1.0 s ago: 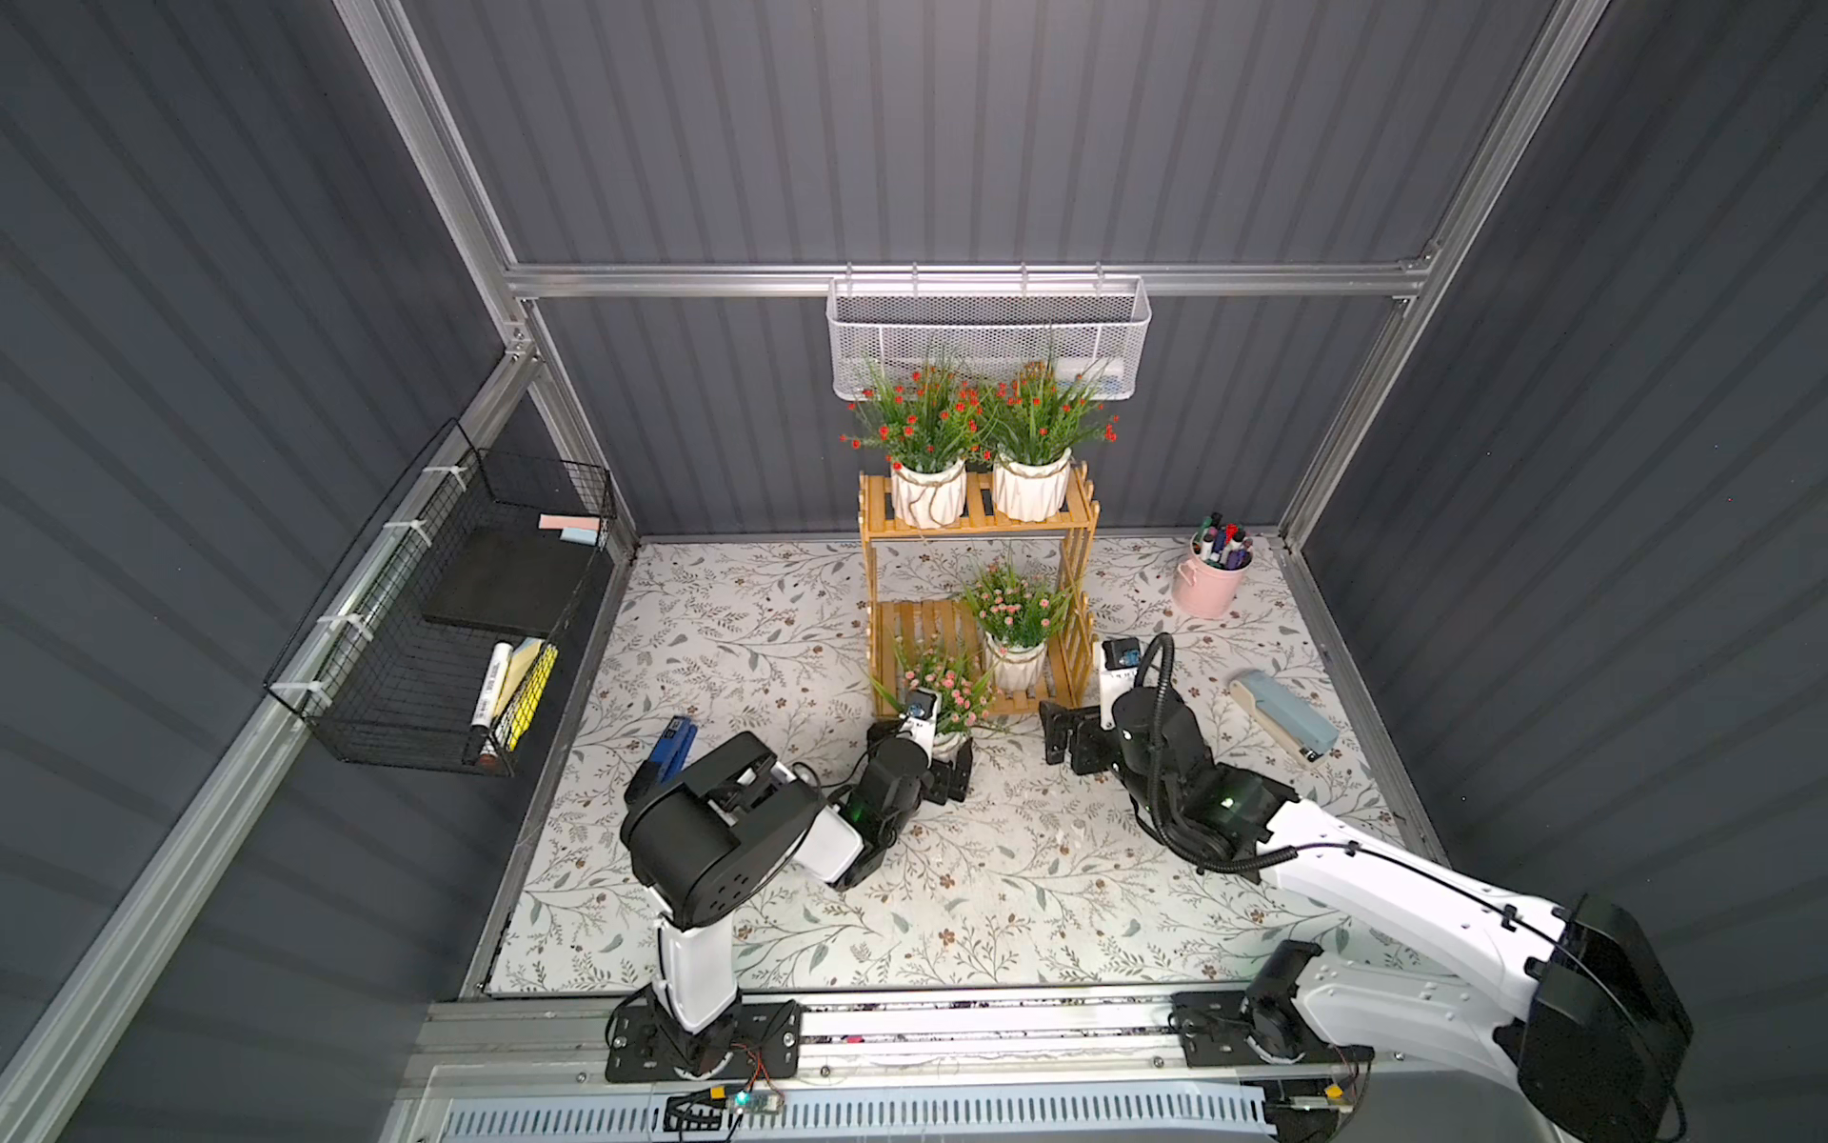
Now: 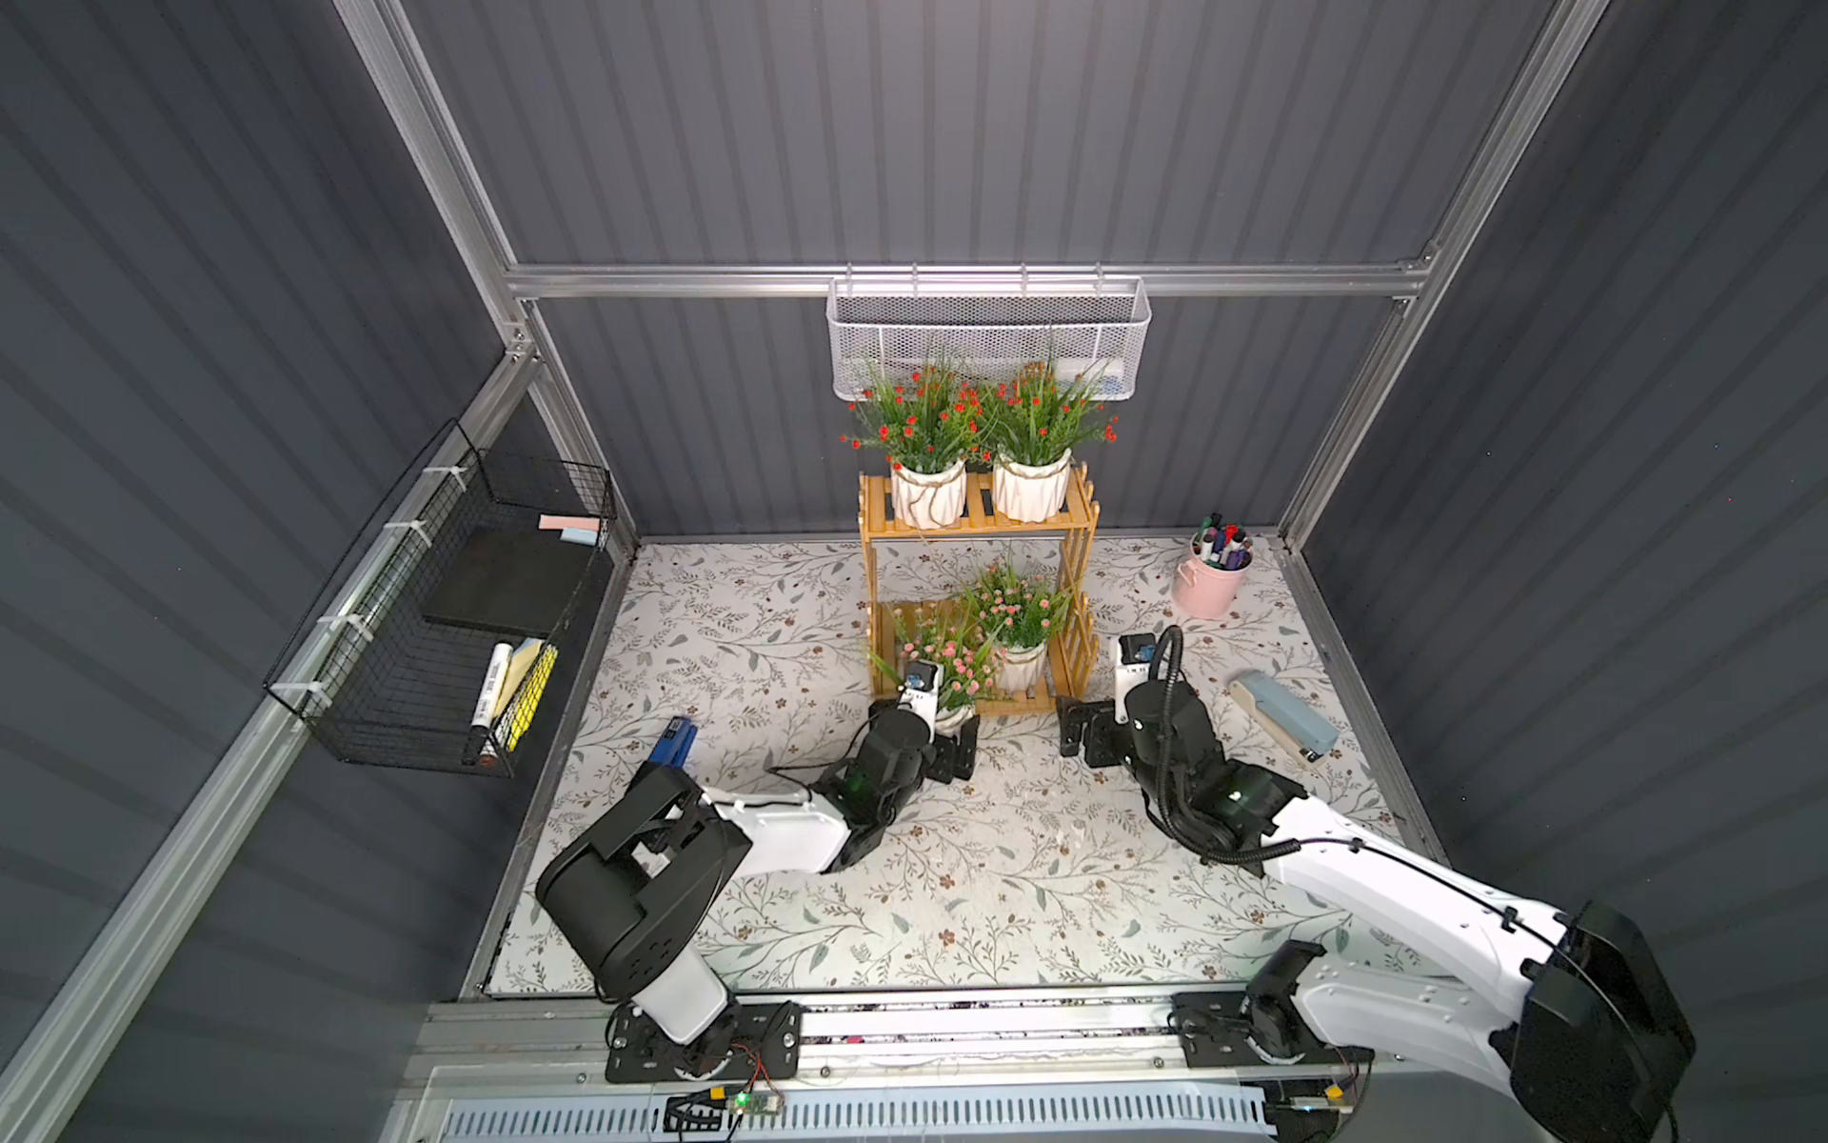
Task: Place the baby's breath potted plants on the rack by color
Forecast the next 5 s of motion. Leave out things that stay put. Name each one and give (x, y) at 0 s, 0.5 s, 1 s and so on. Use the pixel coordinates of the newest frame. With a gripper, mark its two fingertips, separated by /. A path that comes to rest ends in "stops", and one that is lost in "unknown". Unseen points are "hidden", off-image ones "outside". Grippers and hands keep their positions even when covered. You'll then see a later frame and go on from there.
pink baby's breath in white pot: (943, 674) (945, 647) (937, 634) stops
left gripper: (911, 709)/(974, 720) (915, 679)/(983, 688) (910, 654)/(980, 661) (903, 646)/(977, 652) (903, 646)/(977, 652) (903, 646)/(979, 654) (907, 641)/(982, 650) (899, 637)/(965, 645) (833, 651)/(892, 655) (719, 670)/(794, 669) (713, 663)/(782, 660)
right gripper: (1060, 703)/(1063, 752) (1062, 684)/(1073, 739) (1064, 681)/(1077, 738) (1065, 686)/(1076, 744) (1063, 687)/(1074, 747) (1063, 691)/(1074, 751) (1063, 689)/(1074, 749) (1078, 688)/(1093, 751) (1112, 683)/(1126, 747) (1140, 669)/(1144, 720) (1162, 692)/(1160, 738)

